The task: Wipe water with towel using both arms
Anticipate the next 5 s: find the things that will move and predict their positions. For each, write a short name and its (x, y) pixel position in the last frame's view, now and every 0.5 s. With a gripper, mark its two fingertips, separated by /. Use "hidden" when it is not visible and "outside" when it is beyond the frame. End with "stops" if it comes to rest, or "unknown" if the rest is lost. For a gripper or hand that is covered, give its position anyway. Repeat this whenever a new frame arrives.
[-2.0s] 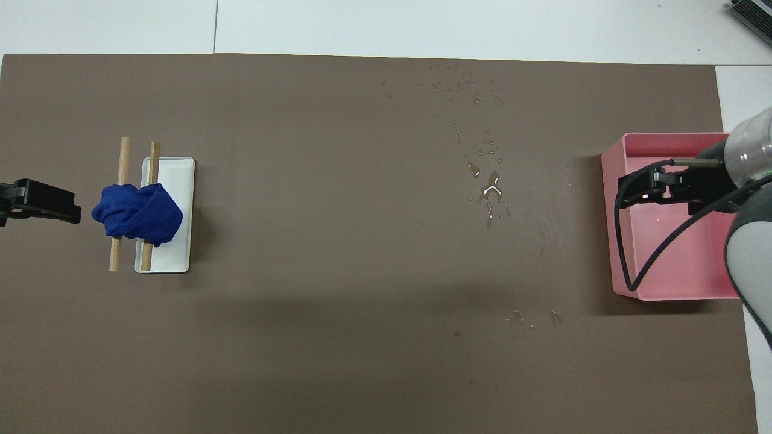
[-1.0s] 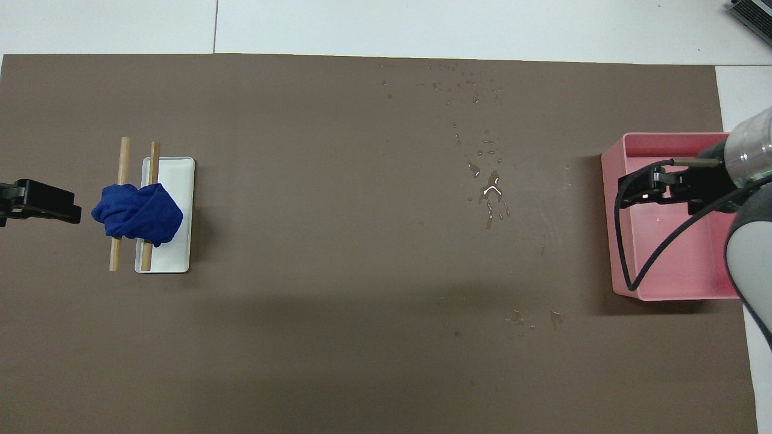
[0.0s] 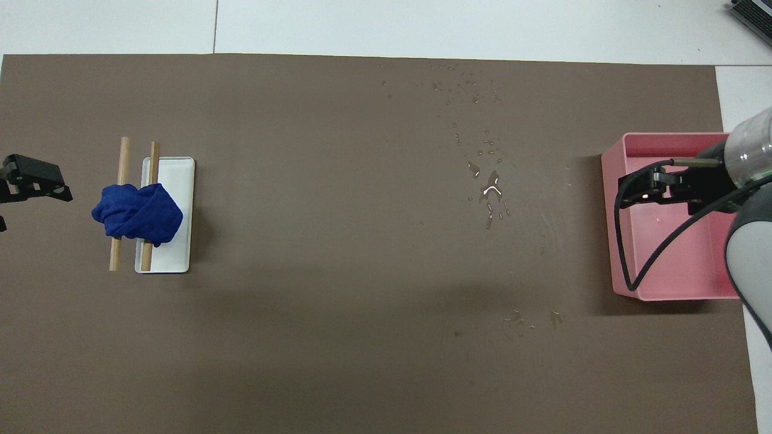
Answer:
blue towel: (139, 212) (139, 212) (139, 212) (139, 212) (140, 212) (145, 211) (156, 209) (170, 206) (242, 201) (289, 194) (347, 210)
robot's left gripper: (65, 191)/(5, 222) (92, 172)/(62, 221) (104, 176)/(101, 228) (115, 179)/(114, 228) (116, 178)/(117, 224) (126, 193)/(126, 211) (135, 197)/(134, 208) (157, 188)/(156, 197) (220, 189)/(219, 199) (263, 179)/(265, 191) (329, 205)/(332, 217)
robot's right gripper: (688, 207)/(622, 201) (688, 207)/(622, 201) (688, 207)/(622, 201) (688, 207)/(622, 201) (688, 207)/(622, 201) (688, 207)/(622, 201) (688, 207)/(622, 201) (688, 207)/(622, 201) (687, 208)/(621, 202) (636, 220)/(579, 195) (511, 213)/(480, 157)

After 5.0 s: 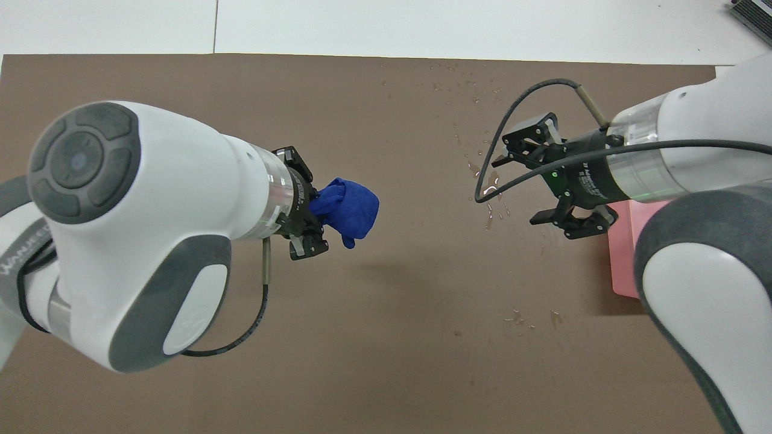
blue towel: (346, 210) (372, 219) (387, 213) (387, 207) (388, 198) (395, 168) (425, 126) (462, 108) (474, 117) (467, 136) (471, 171)
robot's left gripper: (327, 204)/(329, 216) (347, 211)/(350, 223) (360, 206)/(364, 218) (366, 196)/(370, 208) (364, 191)/(370, 206) (316, 155)/(335, 213) (204, 129)/(216, 191) (133, 154)/(112, 213) (101, 183)/(49, 224) (57, 211)/outside (55, 216)/outside
robot's right gripper: (516, 213)/(484, 159) (442, 225)/(421, 167) (409, 231)/(393, 182) (396, 215)/(389, 193) (396, 205)/(392, 191) (427, 154)/(424, 142) (465, 96)/(463, 86) (505, 87)/(503, 78) (490, 115)/(487, 107) (483, 140)/(479, 132) (486, 180)/(482, 174)

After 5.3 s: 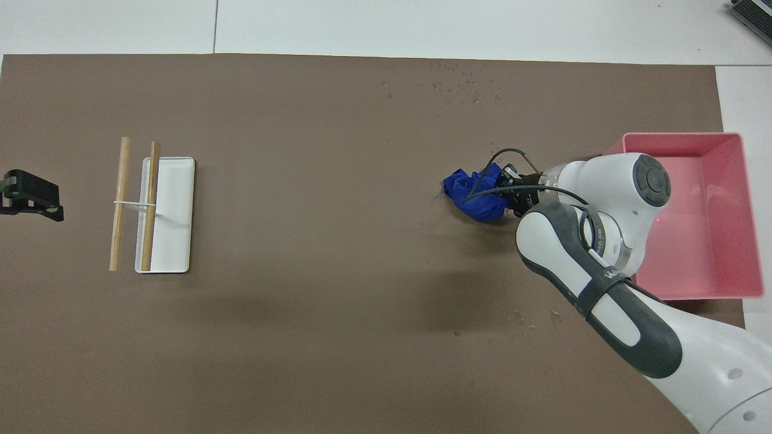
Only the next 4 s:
blue towel: (476, 194) (500, 209) (559, 227) (686, 217) (699, 240) (683, 250) (669, 257) stops
robot's right gripper: (498, 203)/(493, 196) (526, 216)/(521, 210) (589, 209)/(582, 201) (716, 204)/(706, 198) (723, 229)/(714, 225) (727, 244)/(691, 235) (719, 221)/(659, 215) (713, 209)/(647, 200) (732, 215)/(665, 203)

